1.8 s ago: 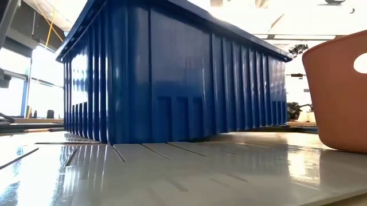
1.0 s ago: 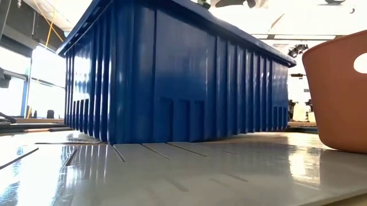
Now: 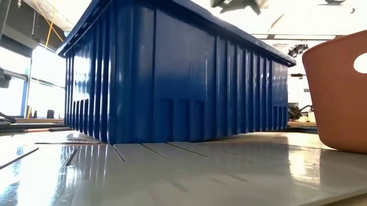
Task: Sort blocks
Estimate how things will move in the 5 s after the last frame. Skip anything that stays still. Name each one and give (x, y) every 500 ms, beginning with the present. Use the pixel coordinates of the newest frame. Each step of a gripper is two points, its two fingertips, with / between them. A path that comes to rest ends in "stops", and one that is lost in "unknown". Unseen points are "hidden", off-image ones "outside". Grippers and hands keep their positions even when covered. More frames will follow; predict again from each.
right gripper: (220, 13)/(224, 11) (271, 40)/(278, 40) (322, 67)/(332, 69) (355, 72)/(365, 74) (358, 48)/(366, 49) (356, 46)/(366, 44) (354, 48)/(364, 46) (352, 48)/(362, 46) (348, 34)/(358, 38) (338, 13)/(349, 21) (321, 7)/(335, 6)

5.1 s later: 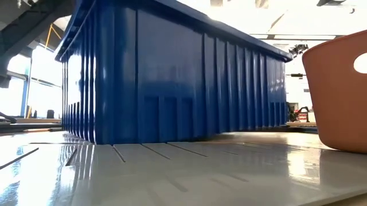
right gripper: (318, 6)/(333, 3) (318, 6)/(333, 4) (318, 6)/(333, 4) (244, 23)/(259, 23) (185, 35)/(199, 36) (187, 23)/(196, 20) (191, 11)/(196, 8) outside (351, 74)/(362, 77) (353, 49)/(364, 51) (349, 7)/(354, 6)

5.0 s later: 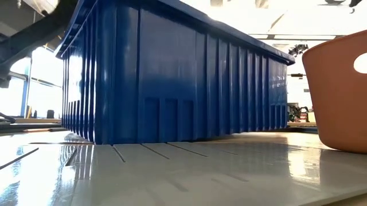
blue plastic bin: (166, 72) (166, 72) (168, 71) (171, 71) (172, 71) stops
right gripper: (349, 7)/(354, 6) (348, 7)/(353, 6) outside outside outside outside outside outside outside outside (353, 86)/(364, 89)

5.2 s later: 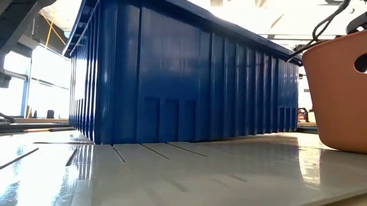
blue plastic bin: (173, 73) (173, 73) (173, 73) (173, 73) (173, 73) (173, 73) (190, 77) (193, 87) (193, 91) stops
left gripper: outside outside outside outside (60, 41)/(95, 35) (70, 53)/(99, 47) (90, 61)/(112, 58) (103, 70)/(116, 68) (105, 76)/(116, 73) (107, 73)/(122, 70) (112, 56)/(128, 53)
right gripper: (353, 86)/(364, 89) outside (236, 8)/(241, 23) (234, 17)/(241, 30) (239, 42)/(248, 51) (250, 62)/(259, 68) (261, 69)/(268, 73) (263, 76)/(270, 79) (265, 79)/(272, 81) (261, 69)/(275, 72) (237, 45)/(249, 50)

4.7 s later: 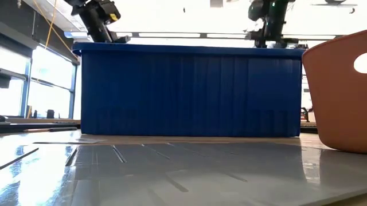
left gripper: (109, 70)/(127, 66) (115, 46)/(128, 44) (127, 39)/(138, 34) (130, 39)/(139, 31) (130, 38)/(140, 29) (130, 38)/(140, 29) (130, 38)/(140, 30) (133, 36)/(143, 29) (137, 33)/(145, 26) stops
right gripper: (258, 63)/(276, 65) (223, 33)/(231, 39) (215, 72)/(228, 74) (215, 94)/(229, 97) (217, 100)/(231, 103) (219, 101)/(231, 104) (222, 89)/(232, 92) (227, 41)/(239, 41) outside (347, 77)/(358, 80) outside

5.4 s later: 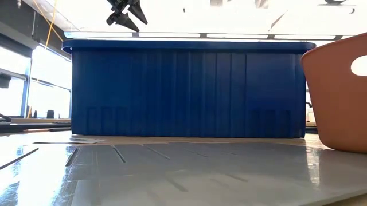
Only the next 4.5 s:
left gripper: (139, 31)/(147, 24) (139, 34)/(146, 25) (140, 36)/(147, 26) (139, 37)/(147, 27) (139, 37)/(147, 27) (139, 37)/(146, 27) (136, 38)/(144, 32) (137, 36)/(145, 31) (140, 34)/(148, 28) (142, 33)/(150, 26)
right gripper: outside (195, 25)/(204, 37) (198, 81)/(212, 84) (199, 96)/(213, 98) (205, 100)/(216, 103) (209, 98)/(218, 101) (213, 66)/(221, 69) (259, 68)/(268, 70) (316, 77)/(326, 80) (350, 85)/(362, 88)

